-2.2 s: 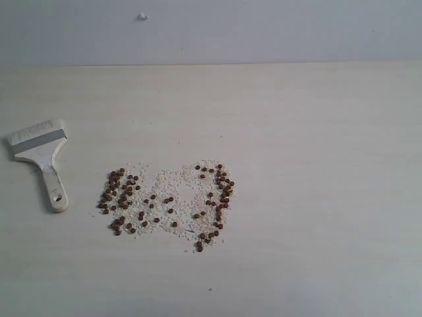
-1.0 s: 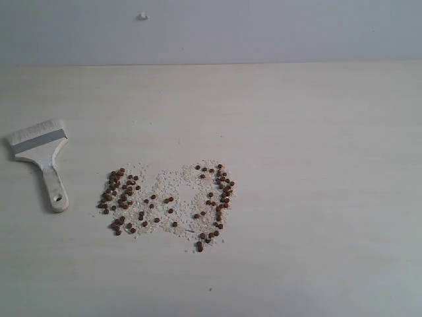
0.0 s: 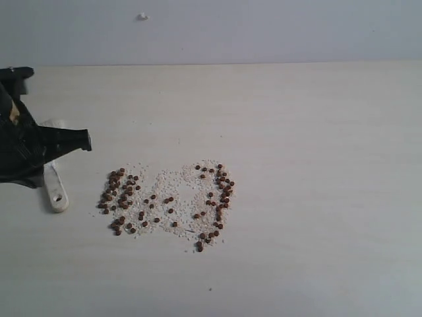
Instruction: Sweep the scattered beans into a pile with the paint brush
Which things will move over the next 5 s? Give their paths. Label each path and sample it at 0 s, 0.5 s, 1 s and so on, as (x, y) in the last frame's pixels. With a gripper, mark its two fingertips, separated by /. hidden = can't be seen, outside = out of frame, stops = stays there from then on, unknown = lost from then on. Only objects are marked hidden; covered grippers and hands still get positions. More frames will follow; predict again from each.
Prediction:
white paint brush: (44, 157) (44, 157) (44, 157) (44, 157) (44, 157) (44, 157) (44, 157) (45, 157) (47, 152) (60, 147) (87, 153)
robot's left gripper: (38, 180)/(38, 180) (56, 189)/(56, 189) (30, 164)/(65, 149) (14, 164)/(49, 146) (23, 172)/(58, 157) (40, 170)/(73, 156) (29, 181)/(63, 168) (42, 176)/(60, 170) (42, 167)/(60, 163) (38, 157)/(57, 155) (73, 170)/(90, 168)

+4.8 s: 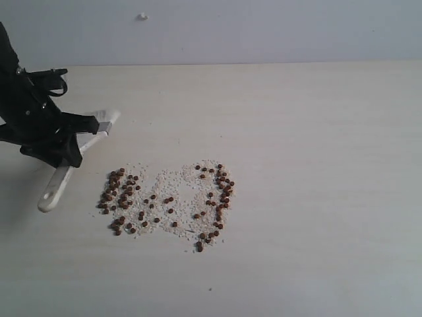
white paint brush: (78, 150) (98, 155) (109, 149) (122, 125) (137, 128) (153, 130) (166, 134) (169, 135) (172, 133) (171, 119) (161, 98)
robot's left gripper: (64, 164)/(81, 163) (84, 175)/(100, 172) (89, 165)/(104, 162) (103, 142)/(116, 140) (120, 141)/(132, 139) (144, 149)/(157, 147) (156, 152)/(168, 150) (159, 153)/(172, 151) (162, 150)/(174, 149) (147, 80)/(177, 70) outside
robot's right gripper: outside outside outside (229, 78)/(228, 50) (193, 126)/(176, 89) (205, 129)/(188, 95) (198, 132)/(182, 101) (194, 124)/(187, 111) (193, 123)/(188, 114) (193, 122)/(188, 113) (167, 75)/(169, 65)

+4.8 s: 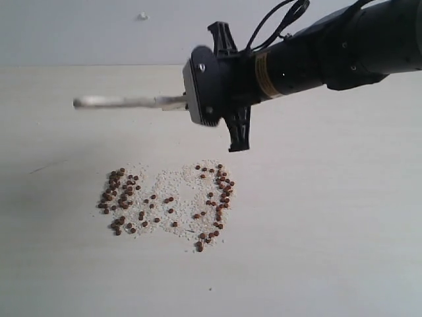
white paint brush: (165, 102) (156, 90) (148, 78) (140, 66) (140, 64) (140, 62) (141, 61) (153, 67) (161, 73) (190, 58) (248, 22)
robot's right gripper: (188, 106)/(186, 96) (178, 22)/(182, 20) (186, 46)/(189, 47) (143, 68)/(146, 67) (144, 68)/(147, 67) (135, 52)/(144, 50) outside (120, 3)/outside (125, 20)/(130, 15) (129, 17)/(132, 15) outside

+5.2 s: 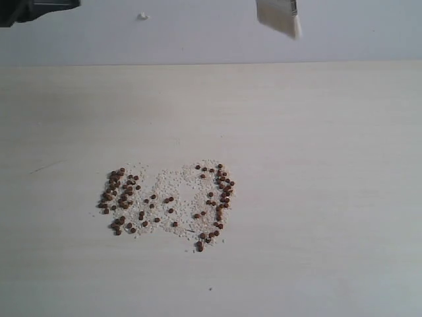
white paint brush: (274, 5) (312, 9) (303, 18) (319, 23) (331, 22) (307, 41) (303, 65) (275, 121) (259, 135) (244, 132) (240, 122)
robot's right gripper: outside outside outside outside outside (255, 14)/(259, 4) (270, 11)/(277, 3) (240, 94)/(246, 88) (239, 106)/(246, 102) (216, 109)/(222, 106) (192, 121)/(198, 118)

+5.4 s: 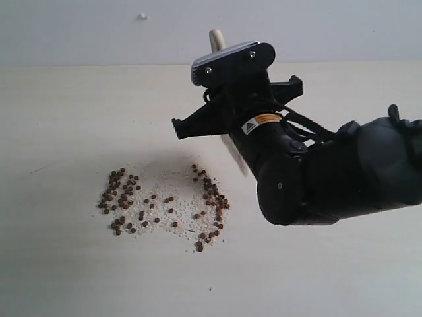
white paint brush: (236, 114) (243, 162) (229, 163) hidden (191, 111) (183, 109) (173, 106) (167, 109) (166, 122) (164, 134) (147, 142)
robot's right gripper: (210, 84)/(217, 81) (246, 130)/(253, 127) (227, 134)/(234, 133) (197, 107)/(205, 106) (184, 66)/(190, 62) (151, 131)/(155, 125) (131, 139)/(135, 133) (173, 48)/(180, 50) (119, 107)/(126, 109) (147, 116)/(154, 118) (173, 101)/(180, 103)

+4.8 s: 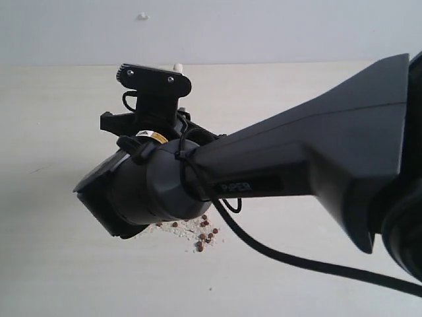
white paint brush: (164, 142) (122, 142) hidden hidden (132, 162) (124, 142) (155, 154) (175, 174) (181, 194) (181, 189) (171, 145)
brown beans and white grains: (159, 207) (159, 207) (164, 207) (171, 208) (182, 208) (183, 208) (183, 208) (182, 207) (182, 205) (181, 202) (179, 197)
robot's right gripper: (175, 111)/(182, 112) (130, 83)/(139, 84) (95, 140)/(103, 141) (120, 138)/(128, 137) (137, 128)/(144, 127) (77, 92)/(85, 88) (107, 130)/(110, 123) (162, 201)/(161, 195) (158, 206)/(158, 201) (146, 179)/(145, 173) (134, 129)/(135, 125)

